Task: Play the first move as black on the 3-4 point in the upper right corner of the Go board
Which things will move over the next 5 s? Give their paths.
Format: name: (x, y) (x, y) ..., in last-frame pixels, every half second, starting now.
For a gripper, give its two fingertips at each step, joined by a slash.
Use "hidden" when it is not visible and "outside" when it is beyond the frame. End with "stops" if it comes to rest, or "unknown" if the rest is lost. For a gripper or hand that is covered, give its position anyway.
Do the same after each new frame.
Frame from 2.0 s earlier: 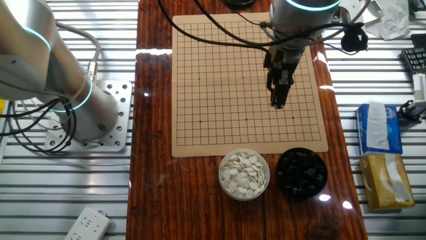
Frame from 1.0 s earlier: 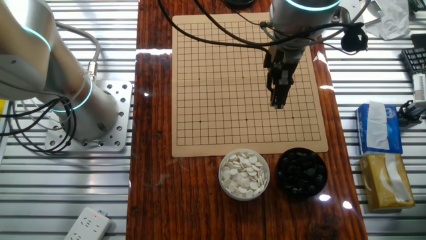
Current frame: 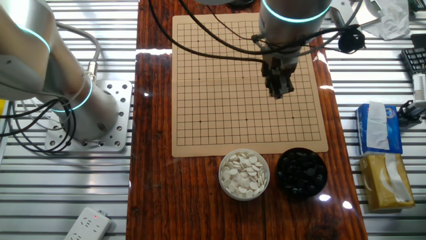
gripper: (270, 82)/(274, 96) (272, 90)/(272, 90) (271, 94)/(271, 94) (274, 96)/(274, 96) (287, 111)/(287, 111) (300, 130)/(300, 130) (308, 137)/(308, 137) stops

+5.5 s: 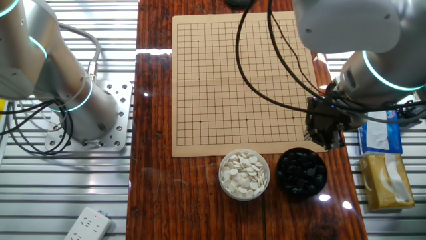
gripper: (308, 137)/(308, 137) (307, 137)/(307, 137) (307, 139)/(307, 139) (309, 153)/(309, 153) (308, 161)/(308, 161) (312, 164)/(312, 164) (308, 161)/(311, 168) stops

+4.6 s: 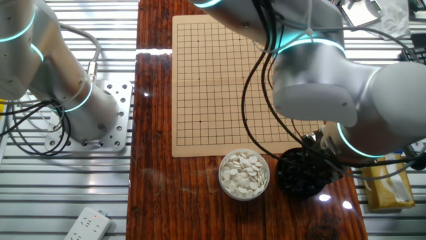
gripper: (307, 163)/(310, 170) (306, 162)/(309, 169) (305, 162)/(309, 169) (305, 162)/(309, 169) (306, 165)/(307, 166) (307, 167)/(307, 167) (308, 168)/(308, 168) (308, 168)/(308, 168) (307, 165)/(311, 172) (312, 165)/(316, 172) (311, 162)/(319, 175)

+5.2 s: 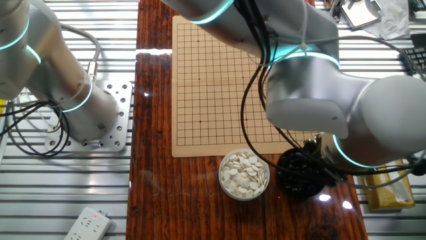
gripper: (309, 162)/(318, 175) (309, 162)/(318, 175) (309, 165)/(317, 178) (309, 168)/(314, 176) (311, 169)/(315, 176) (311, 169)/(315, 176) (311, 169)/(315, 176) (311, 169)/(314, 176) (312, 171)/(316, 178) stops

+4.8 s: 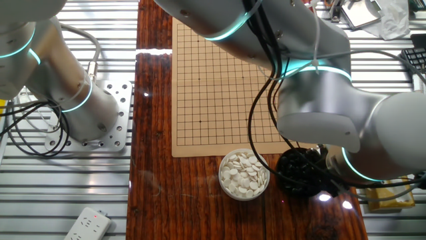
gripper: (312, 173)/(316, 180) (313, 173)/(316, 180) (314, 176)/(314, 176) (313, 174)/(315, 179) (311, 174)/(315, 180) (312, 175)/(314, 179) (313, 176)/(313, 176) (313, 176)/(313, 176) (311, 175)/(312, 175) (304, 169)/(310, 180) (300, 168)/(307, 182)

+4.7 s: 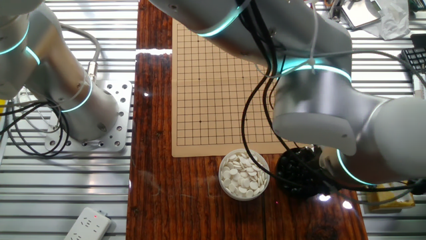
gripper: (303, 168)/(310, 182) (298, 167)/(305, 181) (299, 171)/(302, 178) (298, 171)/(301, 178) (297, 172)/(300, 179) (296, 172)/(300, 180) (293, 170)/(299, 182) (294, 173)/(298, 180) (294, 172)/(298, 179) (295, 171)/(299, 178) (297, 174)/(297, 175)

